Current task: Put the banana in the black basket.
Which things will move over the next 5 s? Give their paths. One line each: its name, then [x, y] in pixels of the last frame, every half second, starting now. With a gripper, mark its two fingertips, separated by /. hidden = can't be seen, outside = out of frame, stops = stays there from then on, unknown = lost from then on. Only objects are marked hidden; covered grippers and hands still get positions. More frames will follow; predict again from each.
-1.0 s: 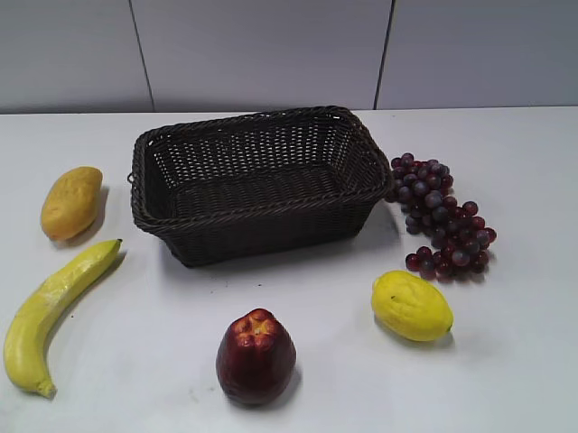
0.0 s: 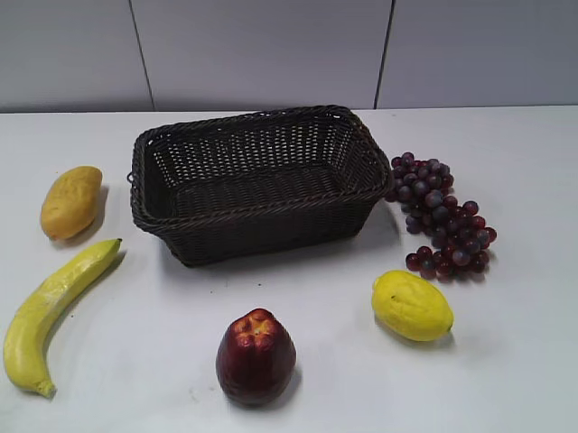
yellow banana: [49, 309] [49, 309] [49, 309] [49, 309] [46, 312] [39, 241] [50, 70] [149, 115] [231, 158] [231, 188] [231, 196]
robot's left gripper: outside outside outside [7, 282]/[58, 302] [34, 300]/[68, 313] [27, 298]/[49, 307] [32, 44]/[58, 55] [198, 72]/[215, 91] [224, 106]/[249, 139] [191, 84]/[229, 122] [34, 139]/[85, 161]

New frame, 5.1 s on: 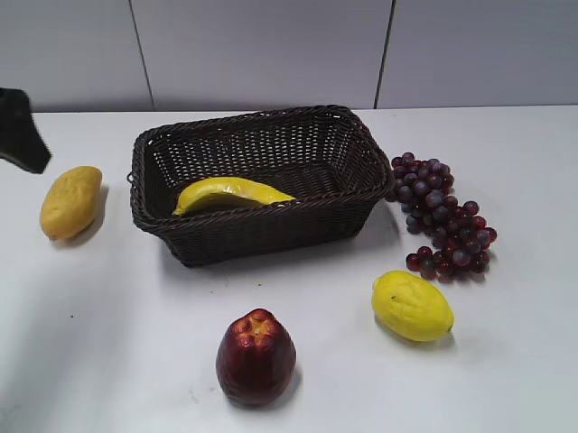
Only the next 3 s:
robot's left gripper: outside/[51, 167] outside outside stops

